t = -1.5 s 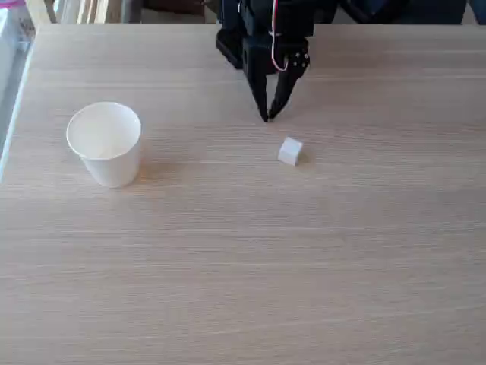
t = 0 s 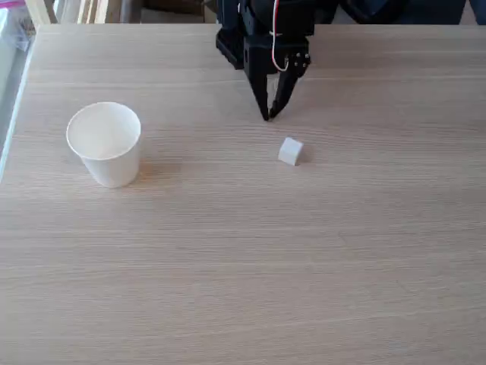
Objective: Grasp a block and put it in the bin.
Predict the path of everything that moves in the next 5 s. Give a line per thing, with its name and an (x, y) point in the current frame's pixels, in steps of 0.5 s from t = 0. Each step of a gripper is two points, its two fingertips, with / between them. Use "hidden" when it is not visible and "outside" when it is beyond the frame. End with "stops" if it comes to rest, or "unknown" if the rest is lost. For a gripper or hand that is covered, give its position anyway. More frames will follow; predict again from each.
small white block: (290, 151) (290, 151) (290, 151) (290, 151) (290, 151) (290, 151) (290, 151) (290, 151) (286, 150) (247, 157) (155, 178)
gripper: (268, 118)/(269, 118) (280, 116)/(280, 116) (293, 114)/(313, 115) (288, 125)/(319, 130) (287, 132)/(319, 138) (281, 134)/(313, 142) (282, 143)/(314, 151) (277, 149)/(309, 157) (276, 153)/(305, 160) (272, 153)/(284, 156) (197, 185)/(212, 189)

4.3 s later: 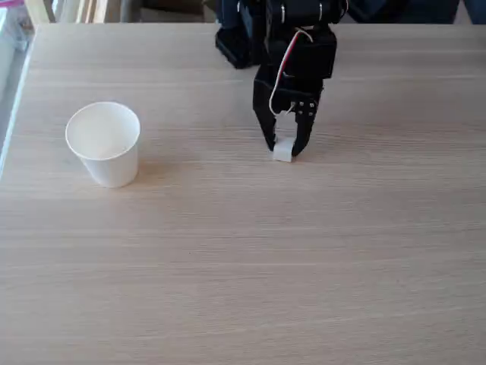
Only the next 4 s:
small white block: (283, 149) (192, 170) (110, 177) (77, 141) hidden hidden hidden hidden hidden
gripper: (276, 152)/(289, 155) (252, 171)/(266, 173) (82, 179)/(94, 187) (77, 133)/(88, 142) (89, 121)/(104, 133) (92, 118)/(114, 132) (209, 131)/(209, 131) (278, 137)/(278, 137) (272, 119)/(273, 119)

